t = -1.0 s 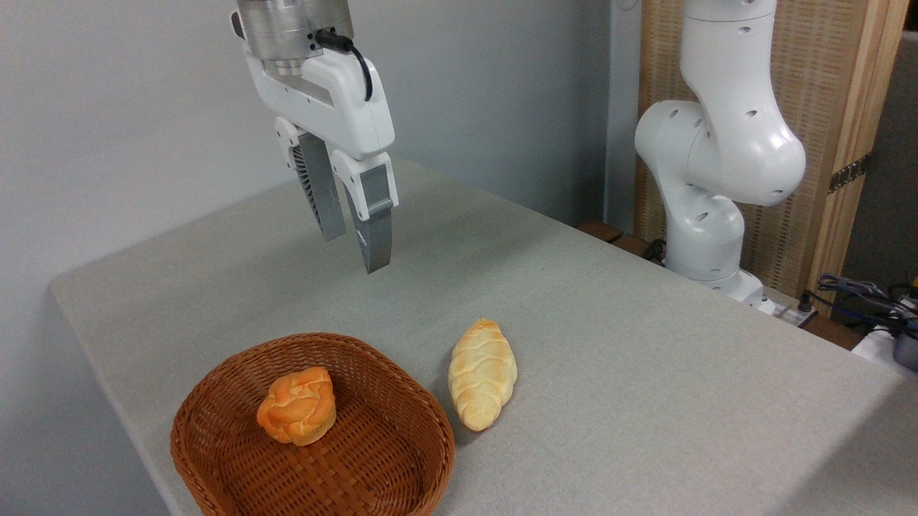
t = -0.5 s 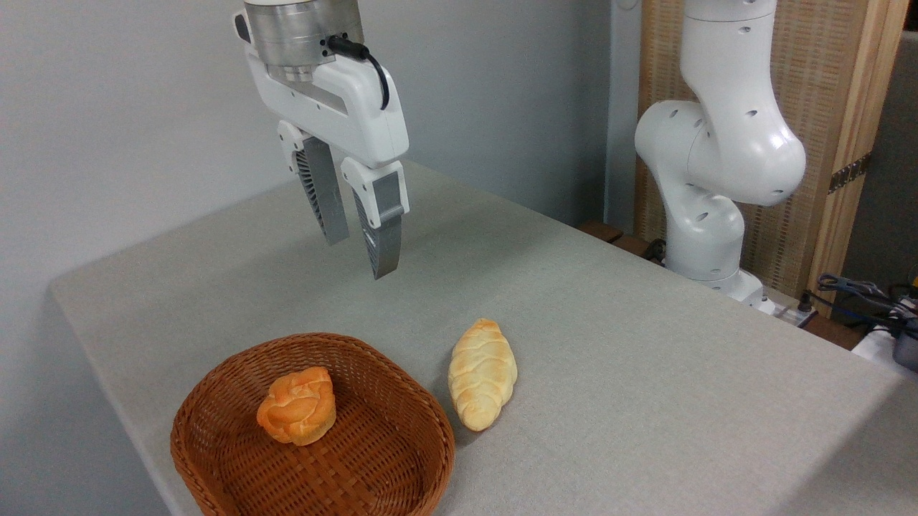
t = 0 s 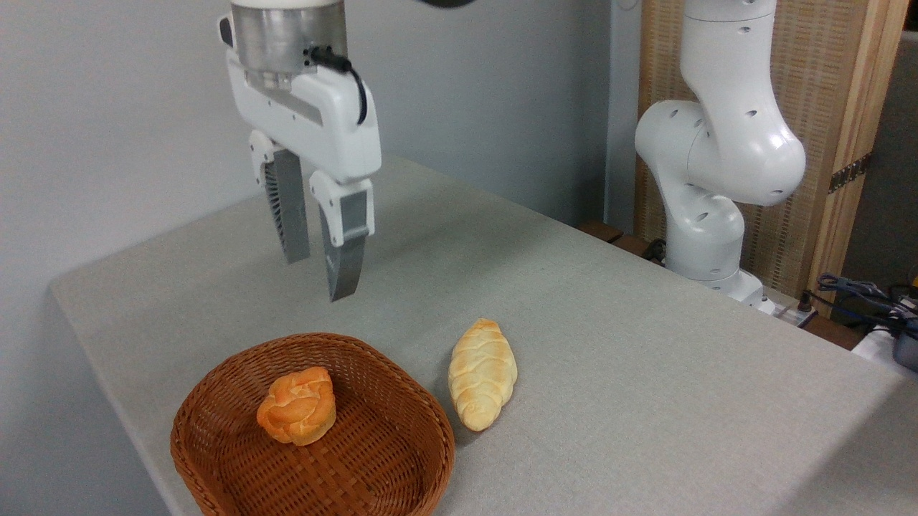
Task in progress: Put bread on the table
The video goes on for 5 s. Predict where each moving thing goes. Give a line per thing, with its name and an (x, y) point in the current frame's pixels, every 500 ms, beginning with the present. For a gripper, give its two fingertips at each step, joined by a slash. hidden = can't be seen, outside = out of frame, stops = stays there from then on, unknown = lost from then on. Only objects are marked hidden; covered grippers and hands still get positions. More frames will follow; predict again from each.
round orange bread roll: (297, 406) (297, 406) (297, 406) (298, 408) (297, 406) (296, 404) (296, 388) (297, 363) (380, 303) (421, 293) (430, 302)
robot gripper: (297, 261)/(341, 298) (285, 316)/(322, 357) (277, 367)/(303, 406) (279, 385)/(303, 420) (282, 392)/(302, 420) (286, 395)/(300, 417) (287, 379)/(301, 397) (288, 350)/(304, 366) (368, 294)/(383, 307) (409, 288)/(424, 301) (414, 288)/(431, 305)

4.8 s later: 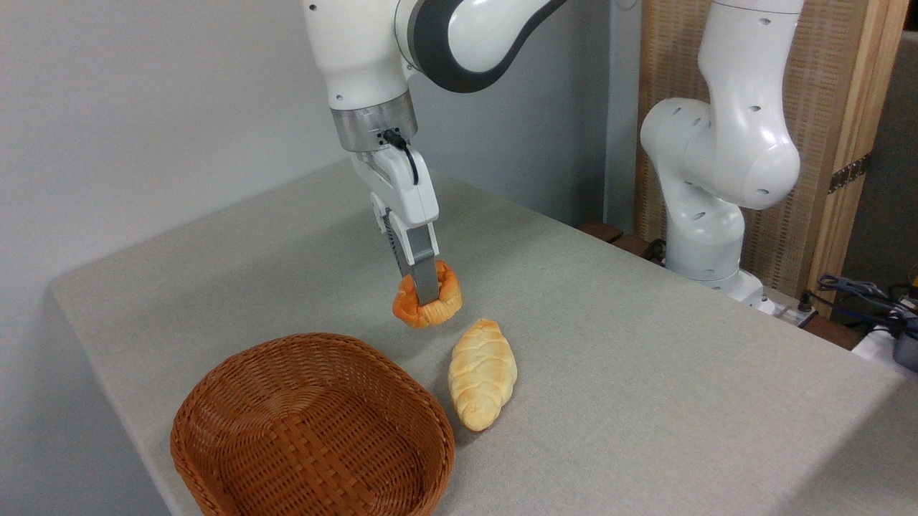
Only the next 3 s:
round orange bread roll: (427, 294) (435, 314) (438, 319) (441, 325) stops
robot gripper: (415, 290)/(429, 302) (413, 285)/(433, 308) (383, 263)/(413, 288) (353, 240)/(394, 269) (334, 228)/(383, 256) stops

